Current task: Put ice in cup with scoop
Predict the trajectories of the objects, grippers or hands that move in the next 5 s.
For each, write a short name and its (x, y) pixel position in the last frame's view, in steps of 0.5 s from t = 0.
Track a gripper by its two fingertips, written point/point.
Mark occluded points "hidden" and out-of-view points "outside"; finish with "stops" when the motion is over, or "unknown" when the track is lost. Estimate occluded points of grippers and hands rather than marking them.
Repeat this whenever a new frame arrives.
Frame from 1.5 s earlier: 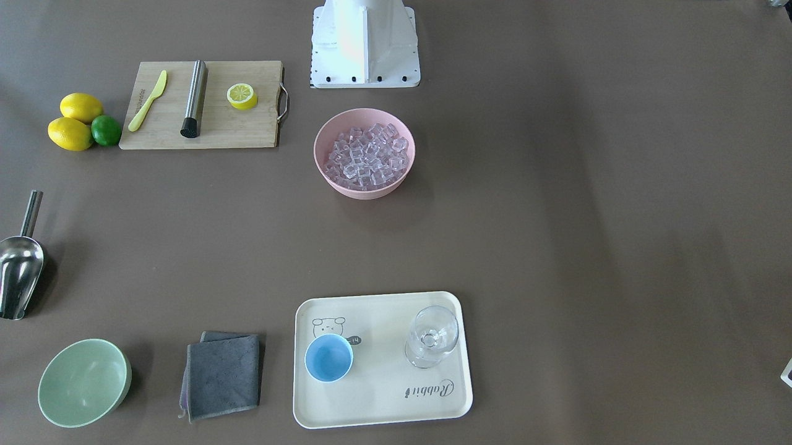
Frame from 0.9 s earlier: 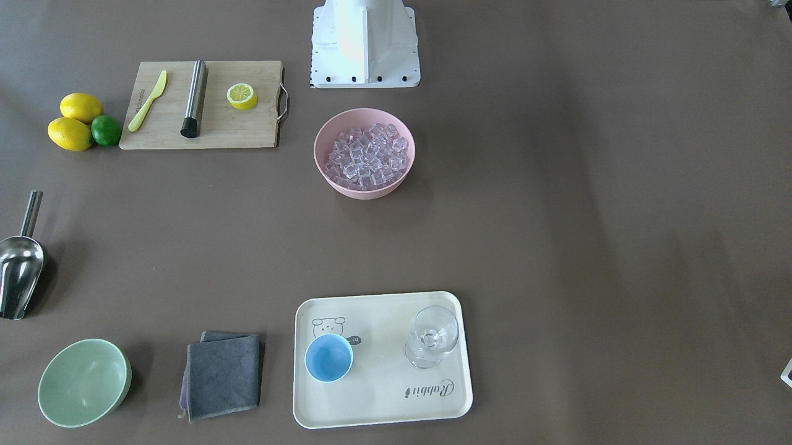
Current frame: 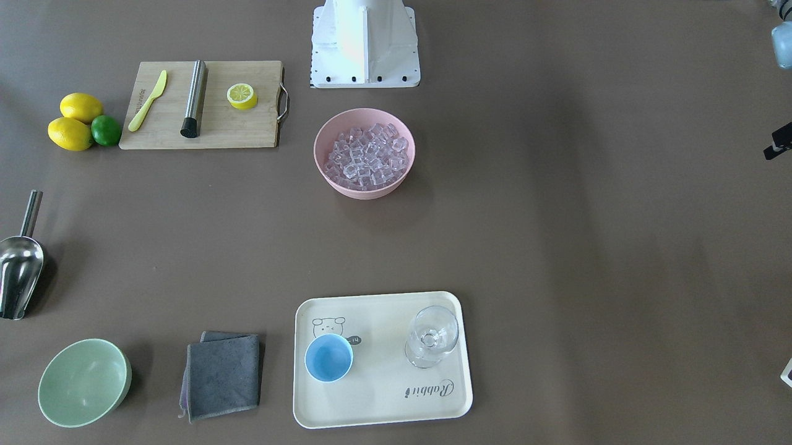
metal scoop: (19, 263) (19, 263) (19, 263) (19, 263) (19, 263) (19, 263) (21, 254) (23, 243) (27, 227) (48, 195) (114, 171)
robot's left gripper: outside/(765, 153) (735, 175)/(693, 161) (634, 188)/(596, 161) (532, 183)/(507, 147) (468, 167)/(455, 129) (456, 182)/(445, 146) (437, 191)/(434, 157) (423, 199)/(423, 166) (412, 196)/(412, 163) (406, 191)/(407, 157) (406, 192)/(407, 159)
robot's right gripper: outside outside (7, 200)/outside (27, 214)/outside (50, 213)/(2, 217) (61, 211)/(15, 214) (54, 213)/(30, 215) (49, 205)/(38, 206) (46, 168)/(33, 169) (51, 146)/(38, 151) (84, 143)/(73, 151)

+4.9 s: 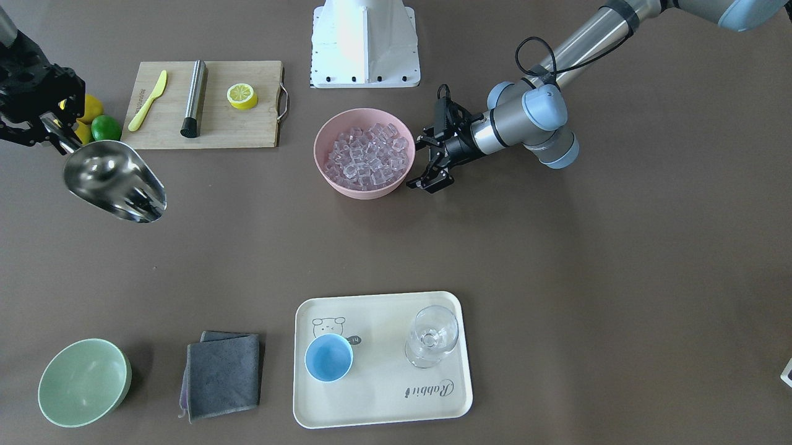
metal scoop: (109, 174) (159, 143) (209, 112) (250, 96) (271, 110) (285, 118) (290, 120) (296, 122) (302, 125) (313, 132) (326, 141)
robot's right gripper: (78, 144)/(66, 152) (135, 125)/(128, 133) (167, 92)/(162, 101) (176, 76)/(172, 86) (204, 89)/(201, 99) (224, 100)/(222, 110) (240, 99)/(238, 110) (240, 101)/(239, 111) (244, 102)/(243, 111) (256, 108)/(254, 117) (272, 121)/(270, 130)

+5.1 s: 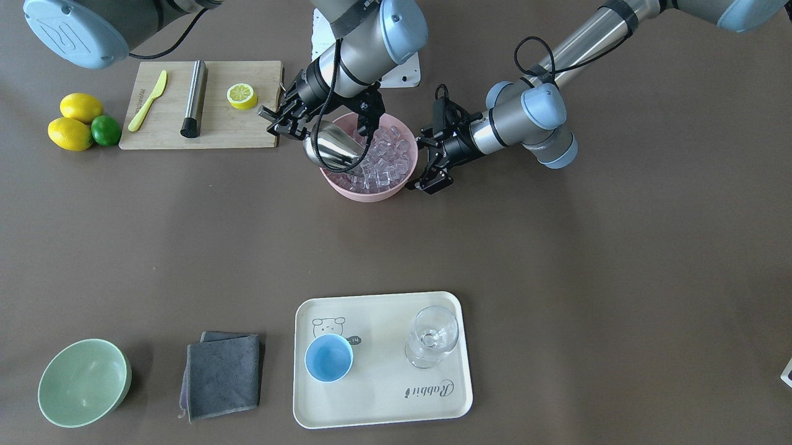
metal scoop: (328, 142) (334, 145) (339, 148) (345, 150) (350, 152) (355, 153) (355, 149) (353, 142) (341, 137) (329, 132) (300, 157)
cluster of clear ice cubes: (374, 162) (375, 163) (377, 165) (376, 165) (375, 164) (373, 163) (370, 158) (367, 151) (356, 146) (344, 142) (315, 169)
clear ice cube: (379, 182) (379, 183) (379, 185) (378, 188) (378, 191) (378, 195) (395, 231) (421, 281) stops
clear ice cube: (387, 133) (388, 133) (389, 132) (390, 126) (391, 116) stops
robot's left gripper: (405, 193)/(405, 160) (405, 193)/(405, 160) (405, 194)/(405, 161) (406, 195)/(405, 162) (405, 197)/(404, 163) (404, 197)/(403, 163) (405, 197)/(404, 164) (405, 197)/(405, 164) (406, 198)/(405, 165) (409, 202)/(408, 169) (420, 209)/(418, 174)
robot's right gripper: (274, 122)/(272, 131) (290, 134)/(287, 143) (296, 135)/(293, 143) (292, 136)/(289, 144) (298, 140)/(295, 147) (306, 140)/(302, 147) (303, 134)/(300, 142) (299, 129)/(295, 137) (296, 122)/(292, 130) (279, 112)/(275, 120) (226, 129)/(219, 137)

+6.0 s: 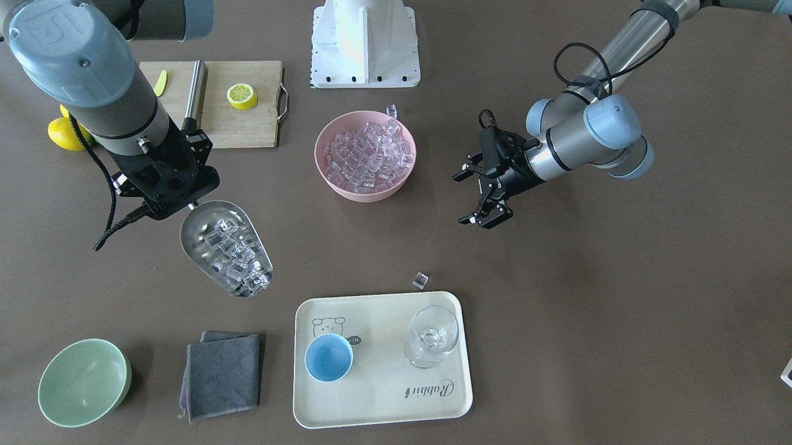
metal scoop: (223, 244) (241, 265) (260, 286) (275, 302) (281, 305) (287, 305) (291, 303) (294, 300) (292, 294) (245, 284) (194, 273)
cluster of clear ice cubes: (236, 256) (253, 277) (269, 298) (283, 316) (292, 324) (301, 327) (310, 328) (321, 336) (338, 359) stops
robot's left gripper: (458, 226)/(452, 187) (480, 233)/(472, 193) (497, 235)/(487, 195) (523, 244)/(508, 203) (557, 233)/(534, 192) (589, 233)/(558, 197) (681, 240)/(637, 210) (769, 208)/(720, 189) outside/(778, 155) outside outside
robot's right gripper: (189, 182)/(178, 189) (211, 207)/(199, 214) (230, 227)/(218, 234) (241, 228)/(229, 235) (247, 229)/(235, 235) (258, 232)/(246, 239) (260, 233)/(248, 239) (256, 220)/(244, 228) (253, 216)/(241, 224) (228, 214)/(216, 221) (165, 195)/(151, 201)

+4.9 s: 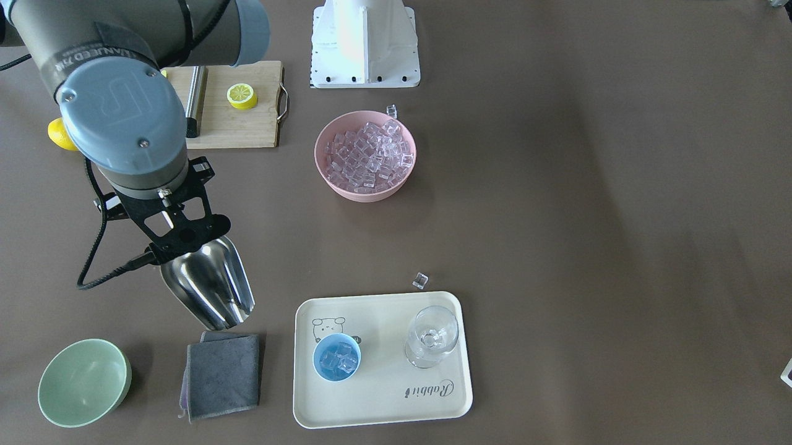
metal scoop: (203, 274) (121, 258) (39, 241) (43, 241) (60, 245) (71, 241) stops
robot's right gripper: (173, 199)/(159, 205) (93, 164)/(77, 167) (40, 170)/(25, 171) (46, 192)/(32, 191) (80, 188)/(68, 187) (93, 185)/(81, 184) (101, 192)/(85, 190) (110, 195)/(58, 192) (12, 188)/outside outside outside

